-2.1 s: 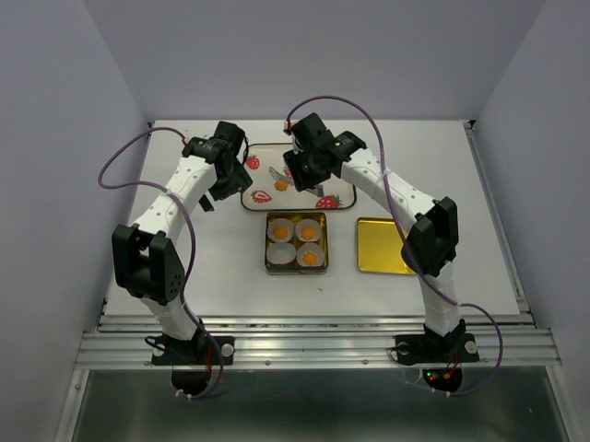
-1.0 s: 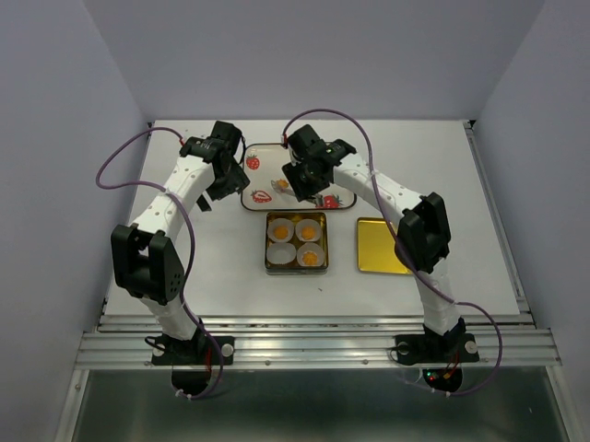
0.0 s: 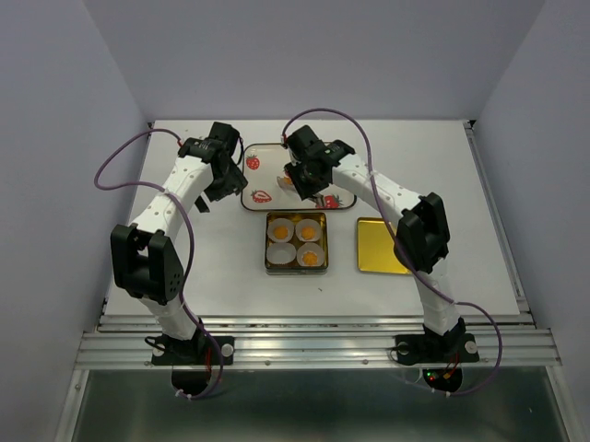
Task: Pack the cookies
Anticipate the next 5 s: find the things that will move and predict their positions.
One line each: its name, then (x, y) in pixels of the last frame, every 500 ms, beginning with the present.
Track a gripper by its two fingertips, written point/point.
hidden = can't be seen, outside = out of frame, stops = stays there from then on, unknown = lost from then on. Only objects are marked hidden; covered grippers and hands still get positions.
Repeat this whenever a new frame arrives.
orange cookie: (288, 181) (290, 175) (287, 189) (278, 219) (278, 251) (280, 252) (280, 253) stops
metal tongs: (300, 192) (304, 186) (311, 197) (309, 223) (309, 249) (310, 248) (309, 249) (307, 248) (306, 247) stops
robot's left gripper: (208, 209)/(236, 193) (210, 206)/(237, 190) (218, 204)/(246, 188) (223, 203)/(250, 187) (223, 209)/(250, 194) stops
robot's right gripper: (303, 196)/(312, 191) (307, 191)/(316, 187) (312, 204)/(320, 199) (312, 234)/(319, 227) (315, 254)/(321, 247) (316, 254)/(322, 246) (314, 256)/(320, 248) stops

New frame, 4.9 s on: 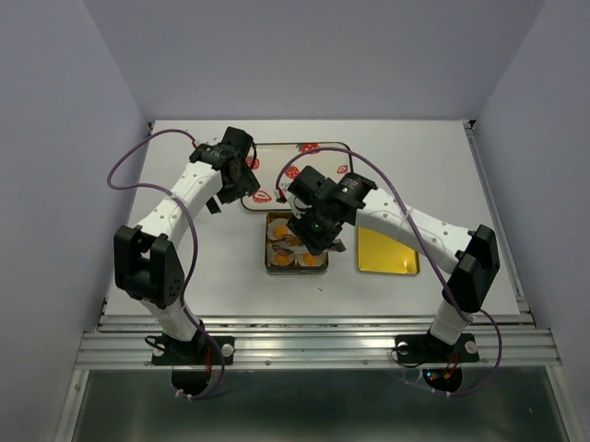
metal tongs: (306, 245) (313, 231) (371, 175) (413, 169) (413, 173) stops
robot's left gripper: (220, 209)/(248, 195) (221, 199)/(249, 184) (221, 199)/(249, 184) (222, 200)/(249, 184) (221, 200)/(249, 185) (221, 201)/(249, 185) (220, 201)/(248, 186) (223, 190)/(251, 175) (224, 205)/(252, 190) (223, 212)/(251, 196) (221, 213)/(248, 197)
robot's right gripper: (311, 254)/(319, 245) (314, 240)/(324, 232) (367, 181)/(378, 179) (414, 173)/(426, 174) (410, 182)/(422, 181) (403, 186)/(424, 185) (412, 185)/(436, 189) (412, 238)/(432, 244) (413, 247)/(428, 251) (416, 254)/(425, 255) (418, 253)/(418, 253)

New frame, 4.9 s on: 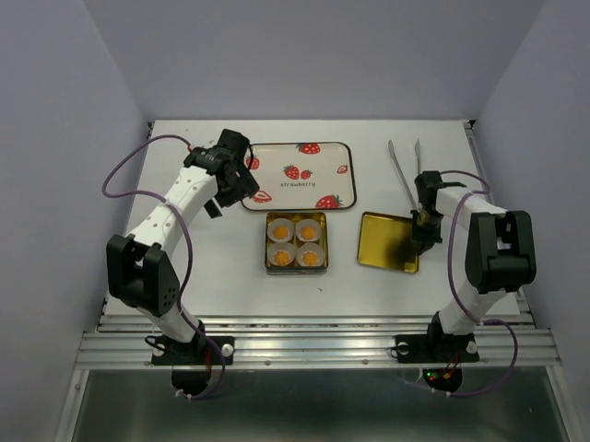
snowman tin lid with gold inside: (388, 242) (381, 227) (367, 222) (355, 220) (345, 209) (328, 202) (324, 199) (310, 187) (304, 179) (304, 169) (303, 169)
robot's left gripper: (222, 213)/(249, 197) (220, 211)/(248, 196) (220, 206)/(249, 191) (221, 205)/(251, 190) (271, 195)/(299, 184) (291, 205)/(305, 200) (298, 202)/(300, 202) (283, 202)/(284, 201) (274, 189)/(275, 187) (275, 182)/(276, 181) (275, 180)/(276, 178)
robot's right gripper: (419, 253)/(419, 253) (415, 228)/(415, 228) (396, 220)/(396, 220) (390, 224)/(390, 224) (382, 216)/(382, 216) (361, 208)/(361, 208) (360, 211)/(360, 211) (337, 198)/(357, 206) (334, 175)/(347, 195) (324, 160)/(329, 170) (324, 163)/(326, 166)

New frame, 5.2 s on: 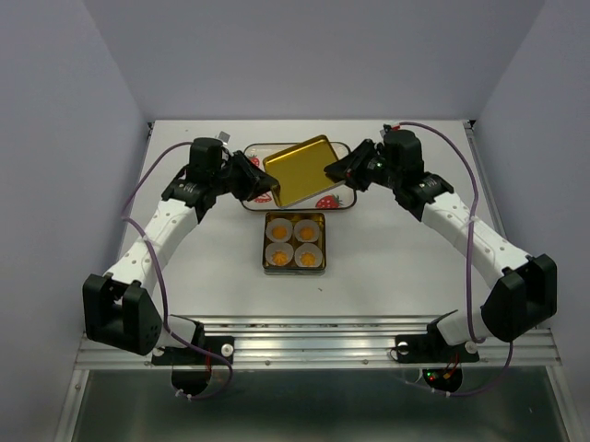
snowman tin lid with gold inside: (303, 171) (315, 174) (322, 182) (329, 199) (319, 214) (304, 229) (298, 236) (294, 241) (294, 246) stops
robot's left gripper: (272, 186)/(277, 180) (256, 205)/(276, 184) (222, 213)/(244, 191) (218, 221)/(240, 199) (216, 225)/(239, 204) (213, 236)/(236, 215) (210, 239)/(232, 217) (204, 240)/(227, 219) (202, 242)/(225, 221) (199, 251)/(222, 229) (197, 252)/(221, 231)
robot's right gripper: (325, 168)/(327, 171) (336, 163)/(339, 165) (323, 179)/(327, 177) (333, 177)/(337, 175) (316, 202)/(318, 199) (307, 213)/(309, 210) (297, 227)/(299, 224) (282, 243)/(289, 231) (271, 258)/(283, 244) (277, 260)/(288, 249) (269, 263)/(289, 246)

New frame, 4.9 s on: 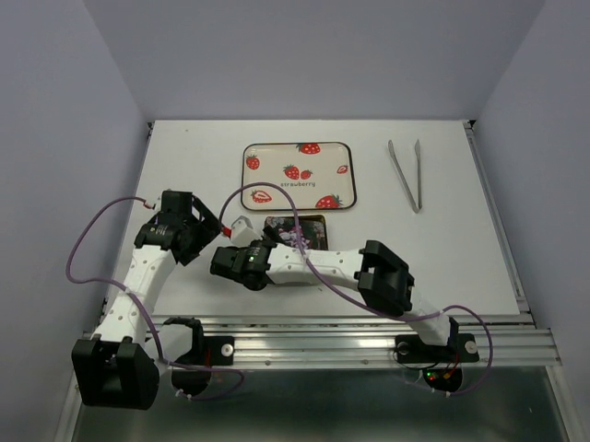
robot's left gripper: (198, 252)/(221, 231) (199, 250)/(222, 229) (213, 240)/(237, 220) (243, 242)/(267, 226) (248, 250)/(264, 239) (250, 254)/(264, 244) (252, 254)/(262, 247) (253, 257)/(262, 251) (258, 259)/(266, 254) (249, 251)/(270, 239) (264, 196)/(264, 196)
robot's right gripper: (271, 262)/(290, 246) (249, 259)/(275, 241) (262, 234)/(295, 228) (304, 241)/(336, 247) (301, 247)/(330, 256) (296, 246)/(324, 255) (293, 248)/(320, 257) (292, 246)/(319, 256) (296, 243)/(323, 253) (302, 239)/(330, 248) (307, 203)/(307, 203)

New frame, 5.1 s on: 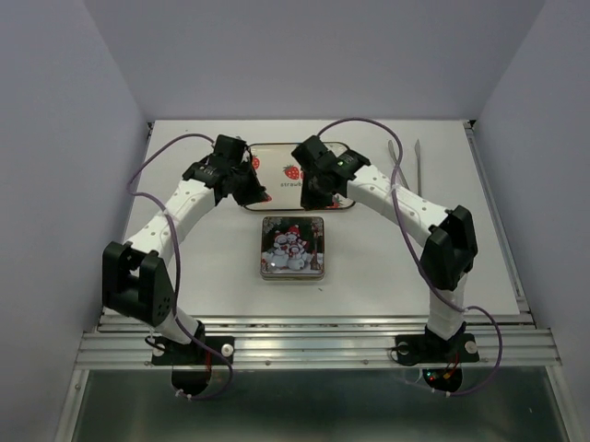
robot's left gripper: (267, 197)/(267, 197) (270, 224)/(270, 224) (269, 222)/(269, 222) (268, 208)/(268, 208) (269, 219)/(269, 219) (269, 218)/(269, 218) (267, 197)/(267, 197) (251, 199)/(251, 199) (227, 222)/(227, 222) (217, 233)/(217, 233) (215, 235)/(215, 235)
robot's right gripper: (307, 207)/(307, 207) (314, 229)/(314, 229) (312, 225)/(312, 225) (311, 214)/(311, 214) (314, 223)/(314, 223) (314, 222)/(314, 222) (305, 204)/(305, 204) (299, 238)/(299, 238) (289, 279)/(289, 279) (293, 283)/(293, 283) (296, 270)/(296, 270)

